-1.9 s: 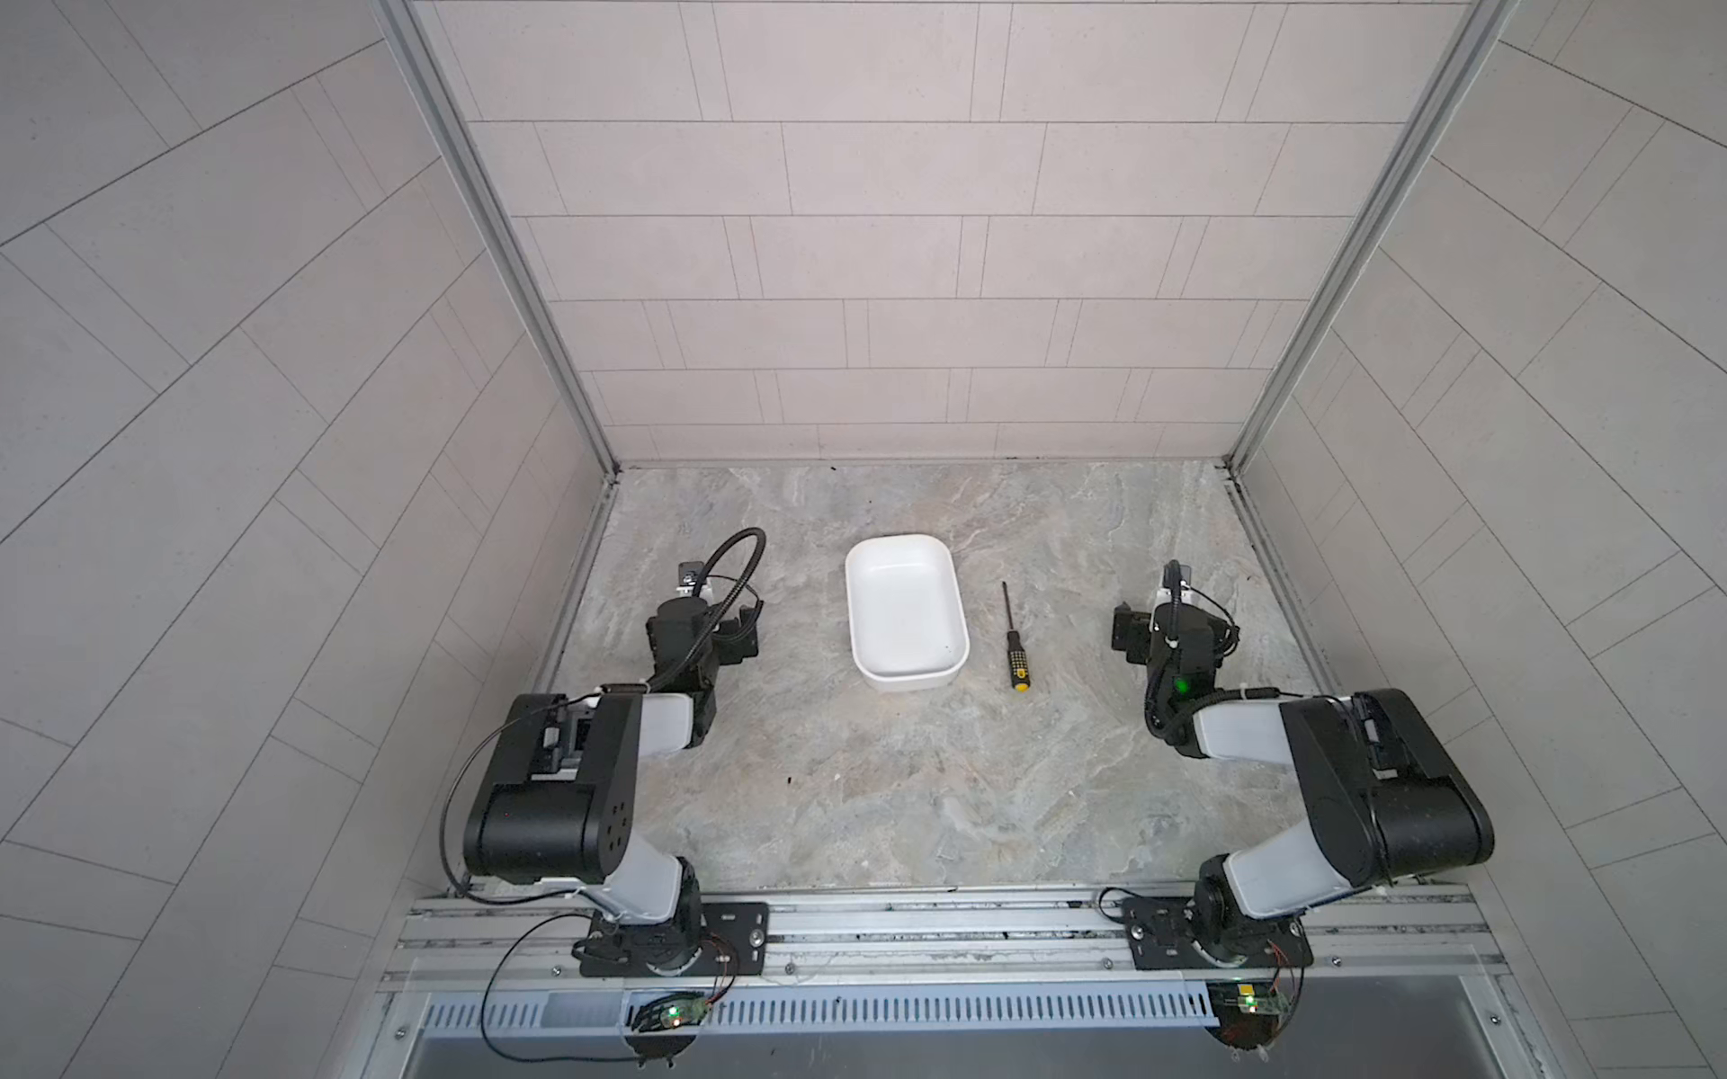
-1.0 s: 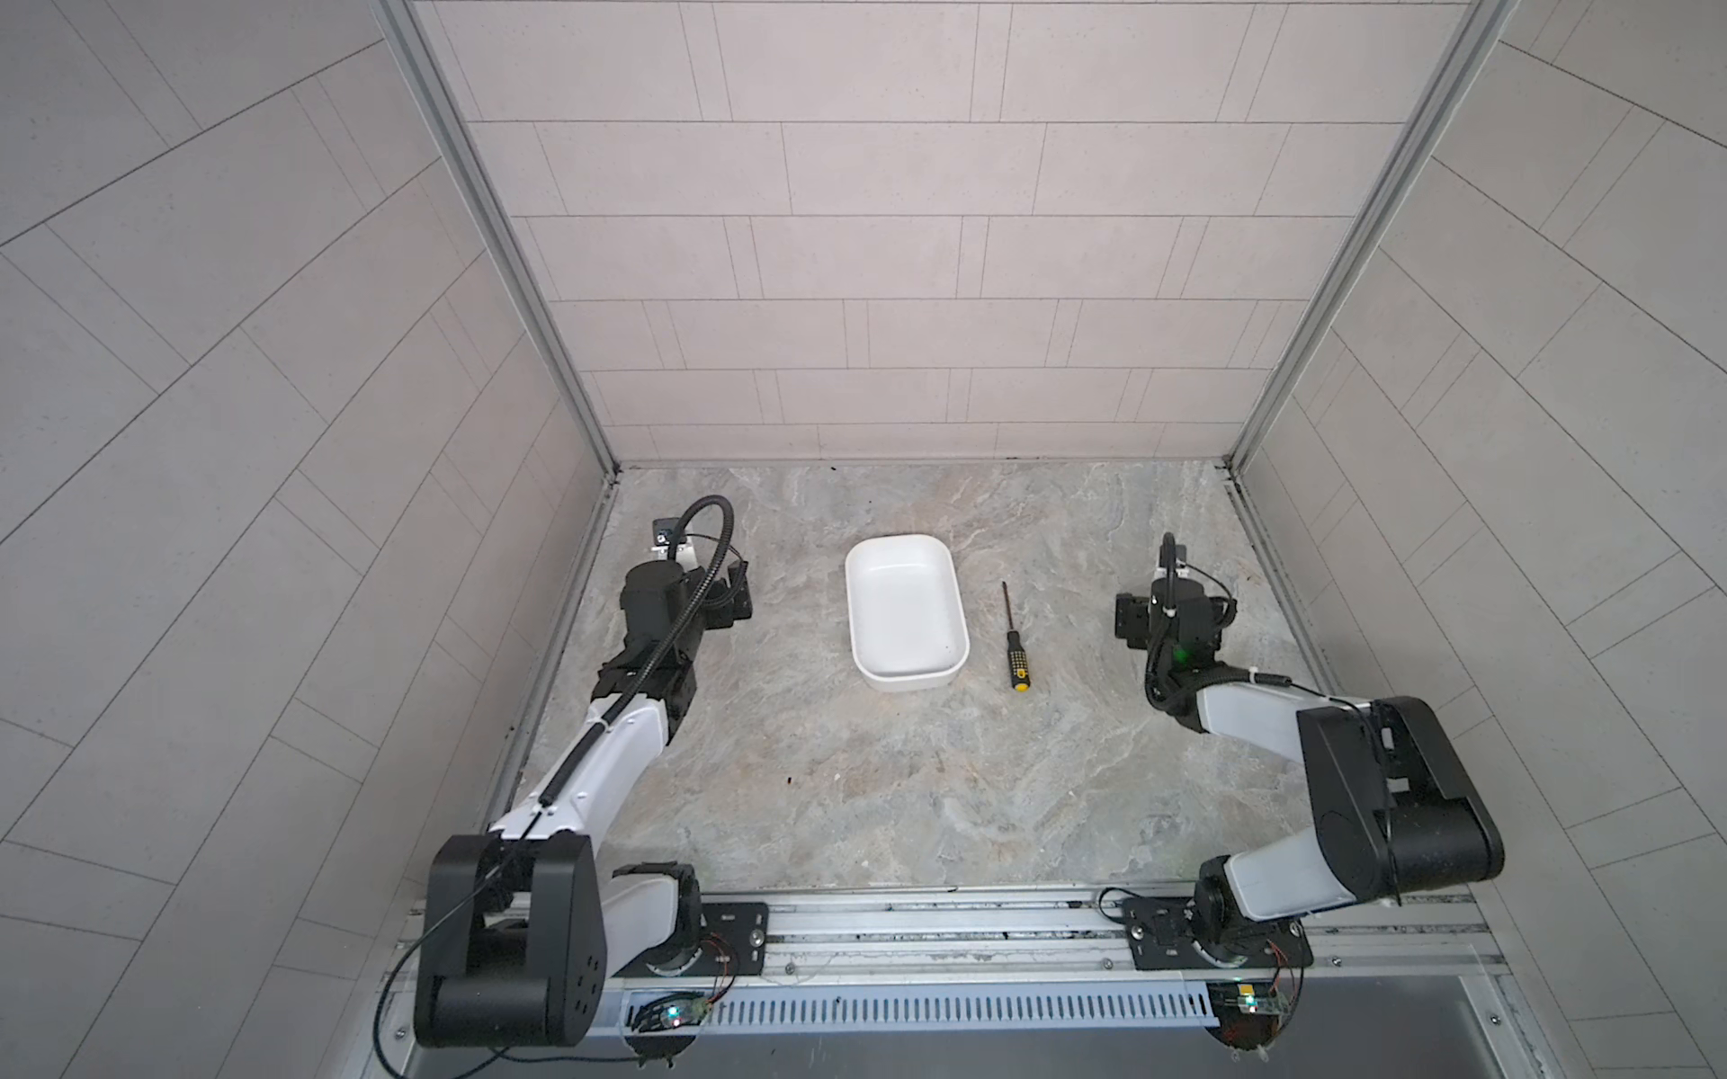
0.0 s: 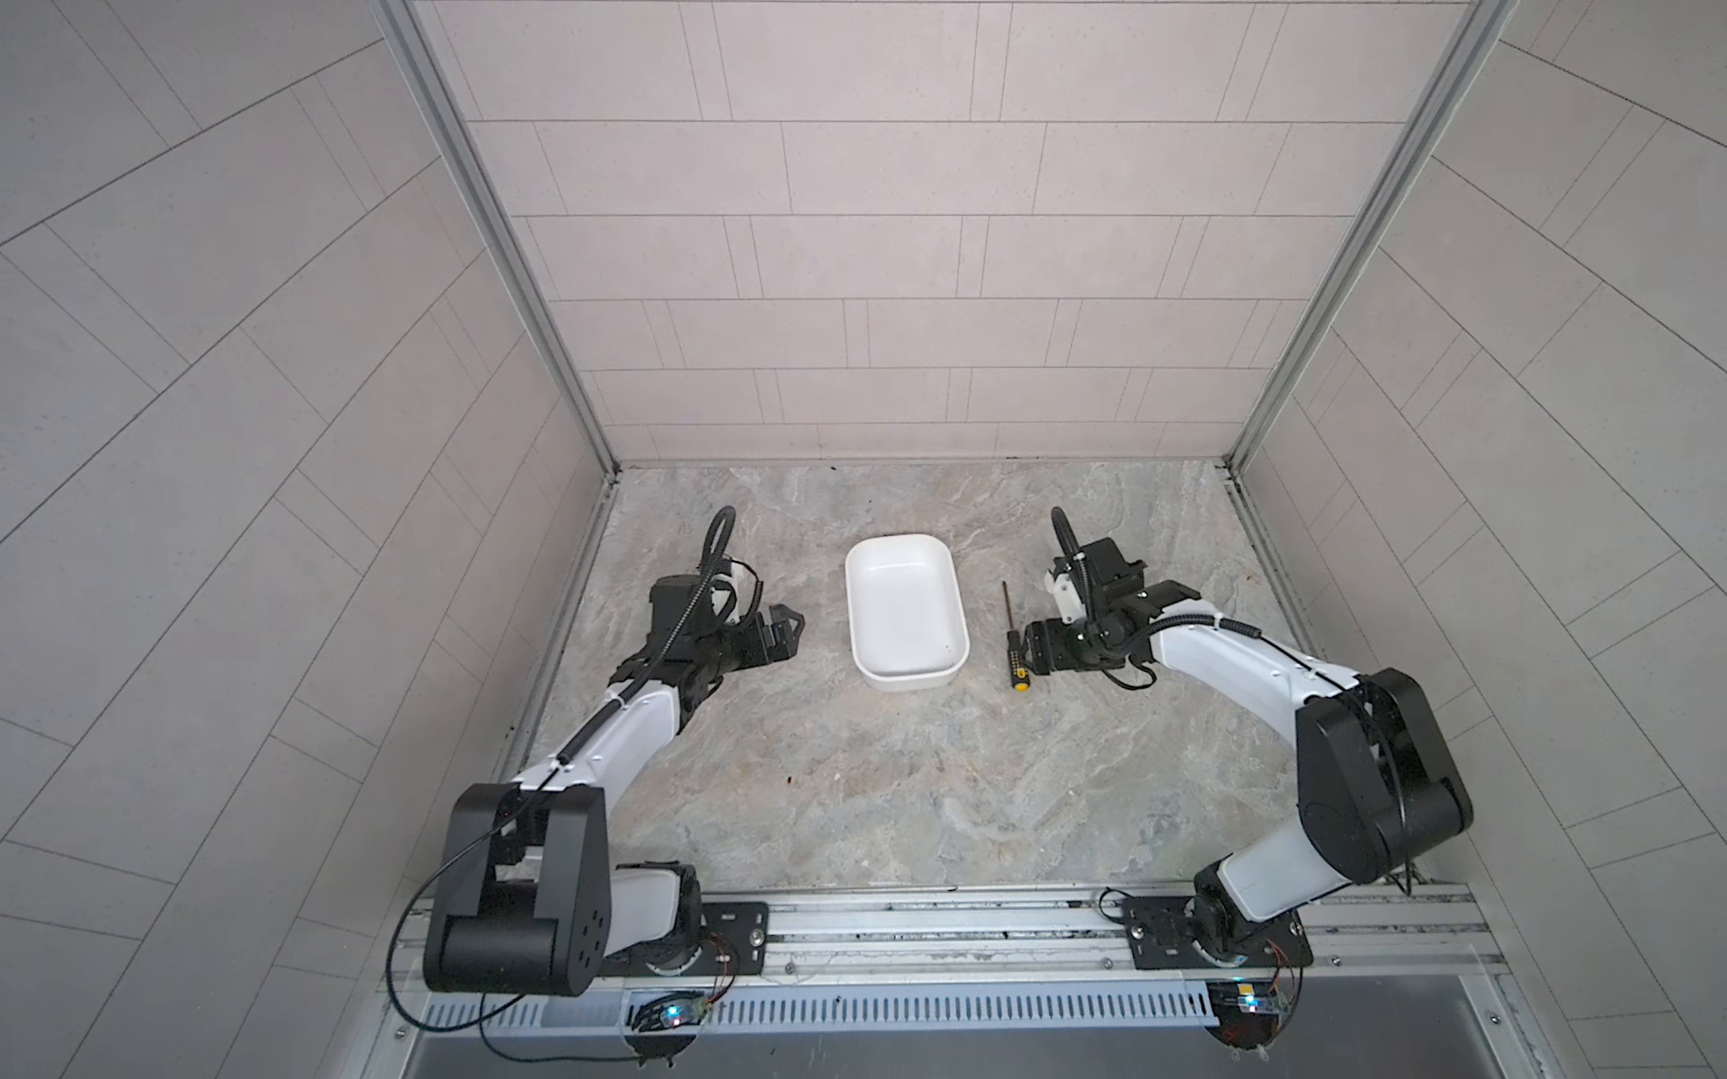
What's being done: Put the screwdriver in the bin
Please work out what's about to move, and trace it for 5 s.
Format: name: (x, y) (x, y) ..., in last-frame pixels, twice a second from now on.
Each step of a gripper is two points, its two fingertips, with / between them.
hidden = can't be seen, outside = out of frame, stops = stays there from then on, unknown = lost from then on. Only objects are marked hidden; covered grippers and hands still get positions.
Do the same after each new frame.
black and yellow screwdriver: (1015, 642) (1015, 642) (1015, 642) (1015, 640) (999, 581) (935, 545) (916, 590) (910, 611) (906, 616) stops
right gripper: (1025, 647)/(1082, 642) (998, 653)/(1050, 647) (1006, 661)/(1036, 658) (1011, 659)/(1032, 654) (996, 606)/(1015, 601) (932, 577)/(951, 571) (911, 612)/(930, 607) (904, 630)/(923, 627) (900, 635)/(919, 632) stops

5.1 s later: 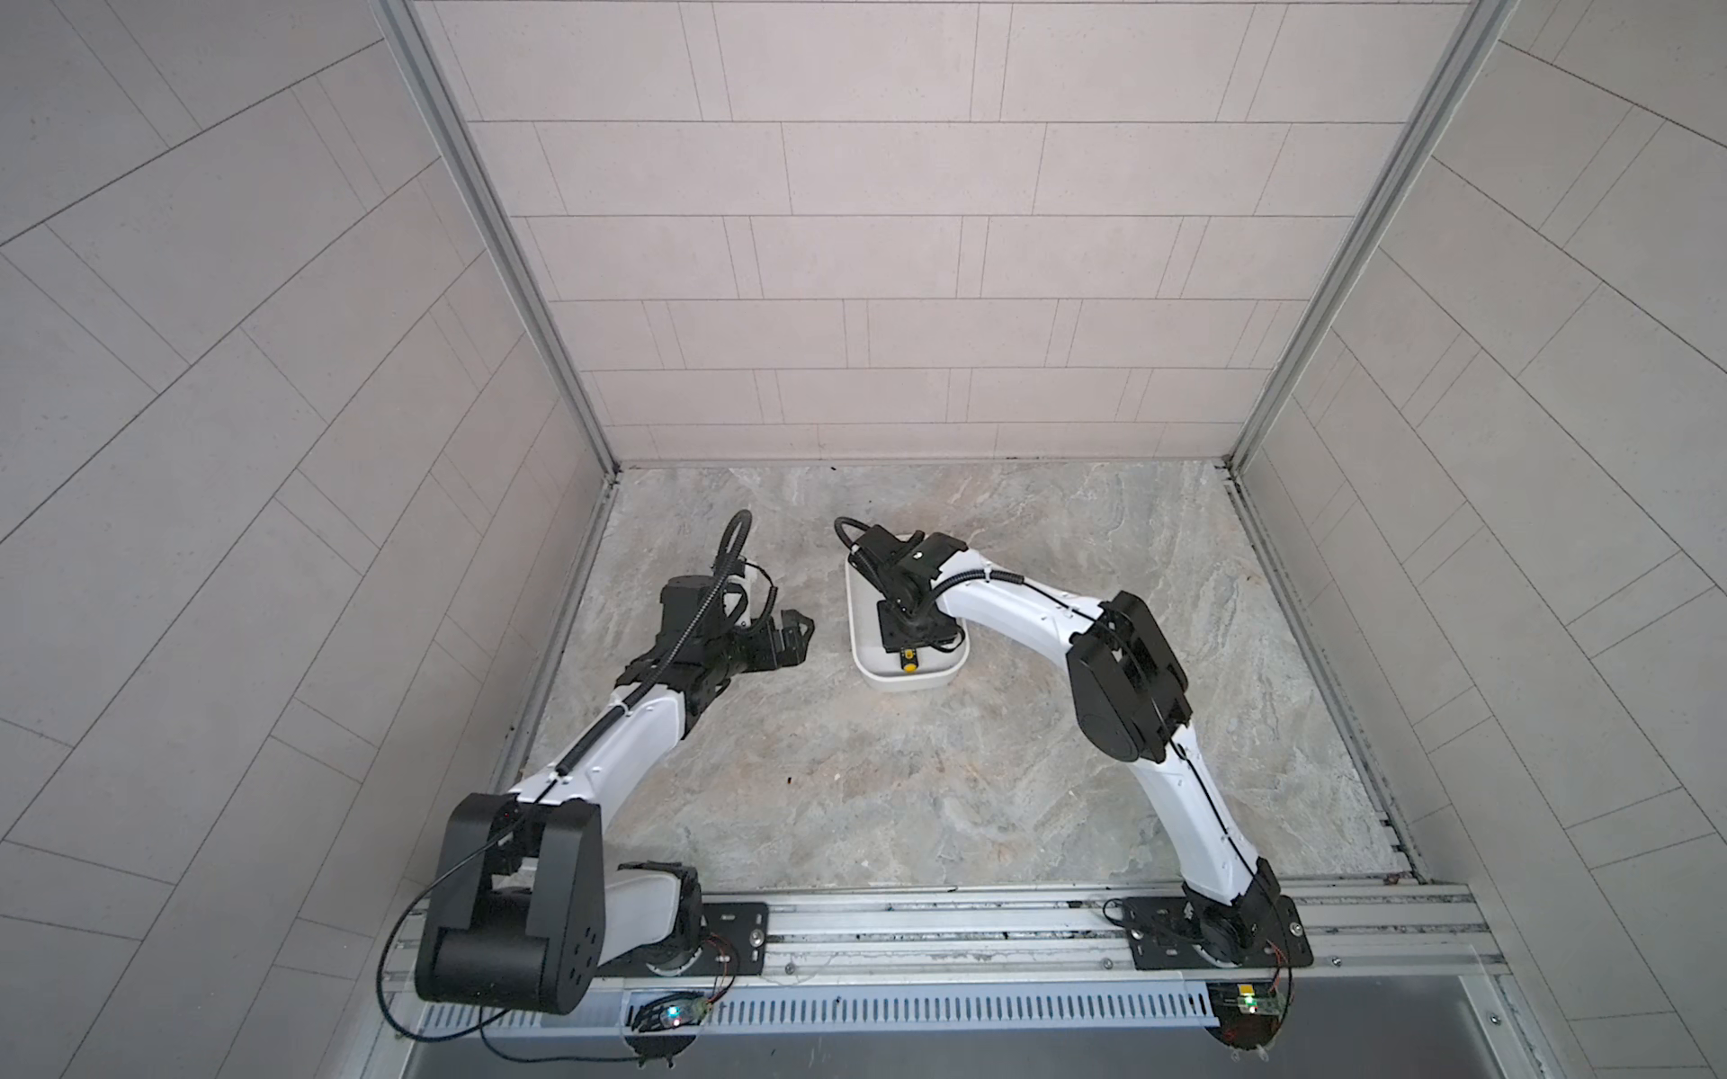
left gripper: (753, 618)/(812, 629) (723, 602)/(785, 607) (704, 591)/(774, 593) (710, 590)/(780, 593) (711, 602)/(779, 607) (703, 604)/(773, 606) stops
right gripper: (888, 639)/(931, 634) (988, 575)/(1031, 569) (1125, 623)/(1168, 623) (1136, 612)/(1179, 612) (1133, 610)/(1177, 610) (1133, 610)/(1177, 610) (1131, 609)/(1179, 609) (1125, 608)/(1184, 608) stops

